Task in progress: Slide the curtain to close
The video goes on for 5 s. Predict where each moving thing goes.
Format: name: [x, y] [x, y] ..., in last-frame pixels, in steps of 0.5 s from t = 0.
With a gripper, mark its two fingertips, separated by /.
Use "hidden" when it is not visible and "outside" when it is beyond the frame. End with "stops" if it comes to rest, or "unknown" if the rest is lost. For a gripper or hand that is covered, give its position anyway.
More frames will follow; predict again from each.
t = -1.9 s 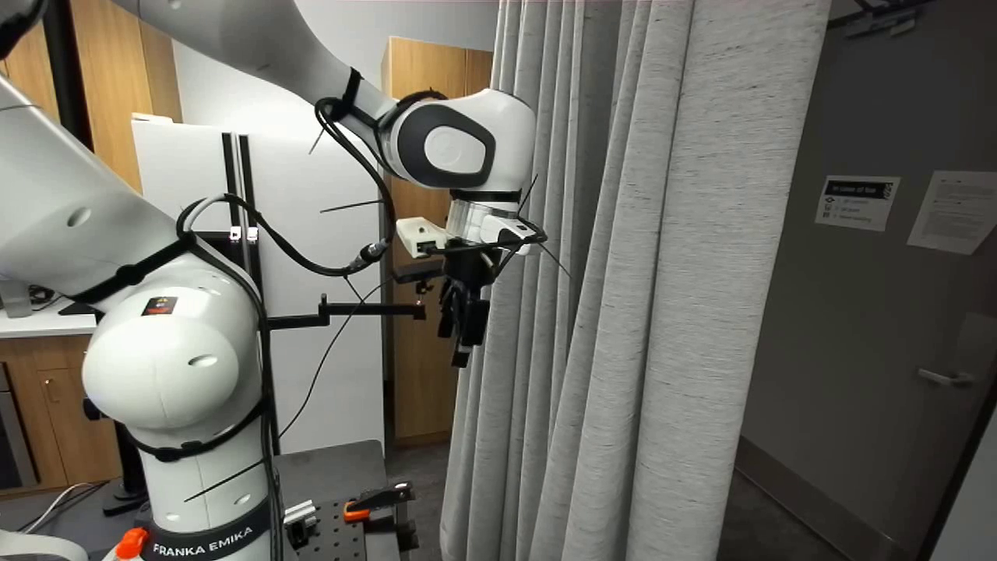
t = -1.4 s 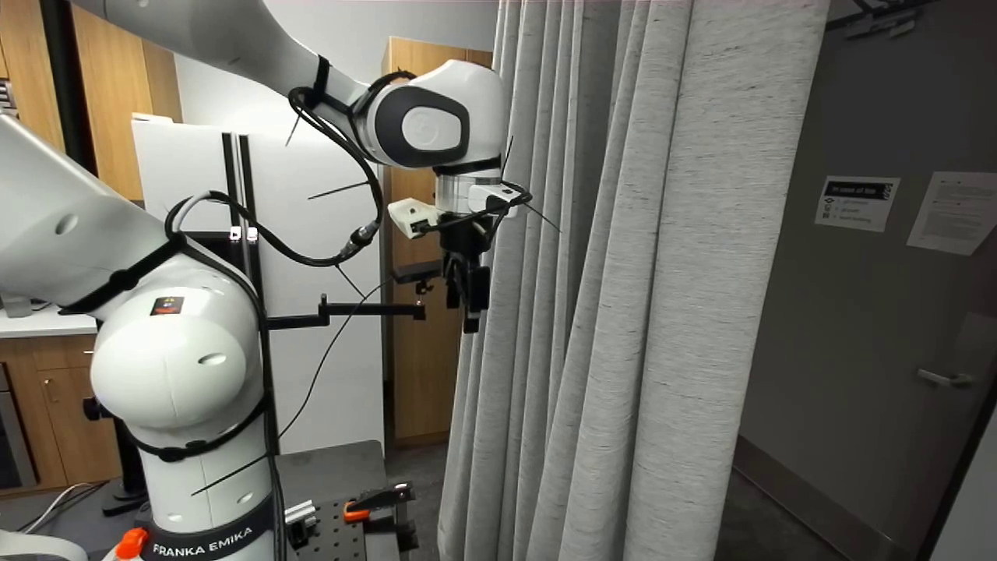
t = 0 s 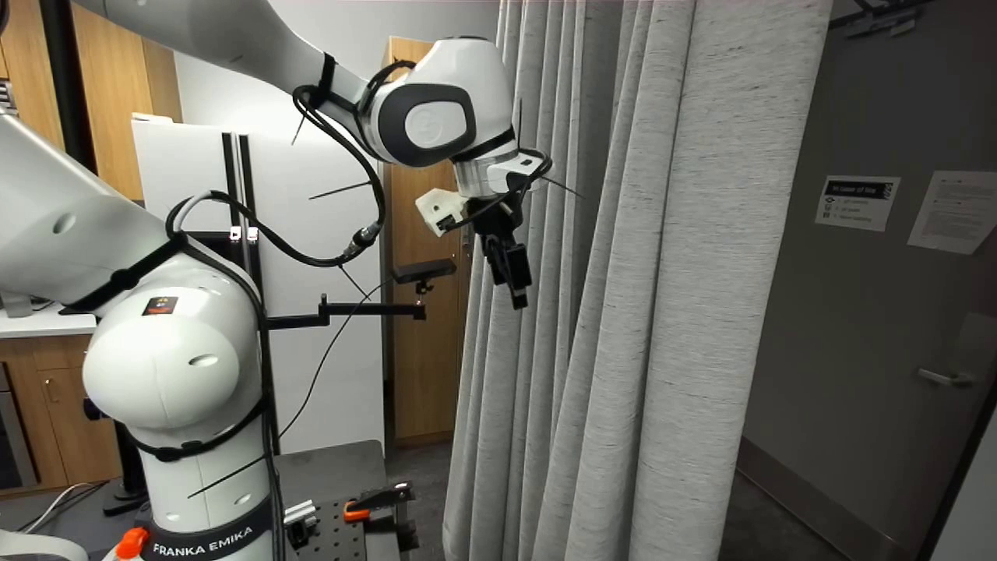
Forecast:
gripper: [520, 306]/[501, 284] [591, 268]/[572, 242] [649, 215]/[624, 190] [704, 148]/[672, 128] [736, 160]/[700, 140] [719, 222]/[685, 203] [679, 239]/[644, 230] [692, 221]/[656, 217] [739, 198]/[707, 196] [733, 200]/[725, 199] [754, 199]/[754, 199]

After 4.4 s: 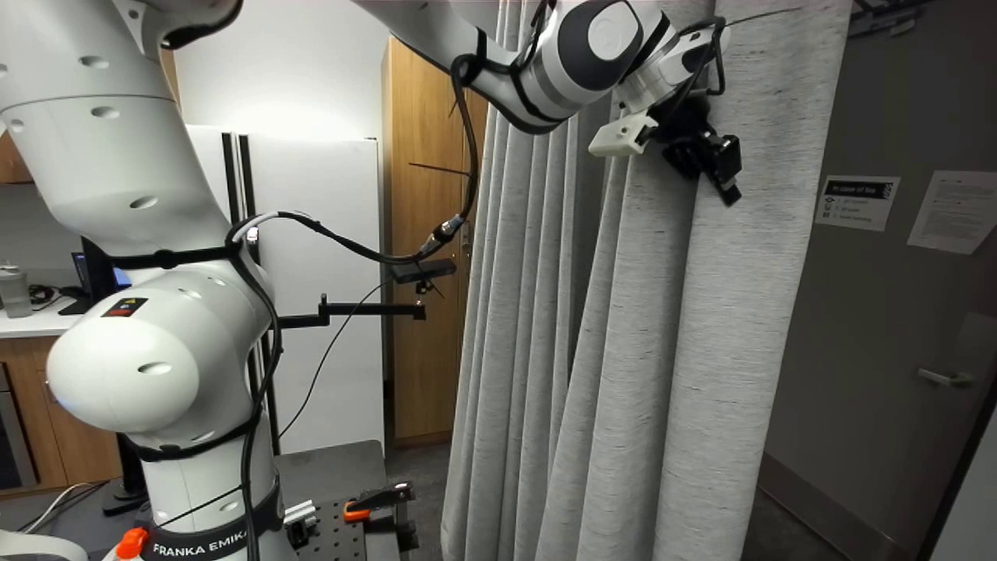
grey curtain: [637, 274] [642, 274] [650, 271] [707, 276] [731, 279] stops
gripper: [735, 200]/[722, 198] [744, 200]/[743, 200] [823, 198]/[822, 197] [975, 176]/[974, 175] outside outside outside stops

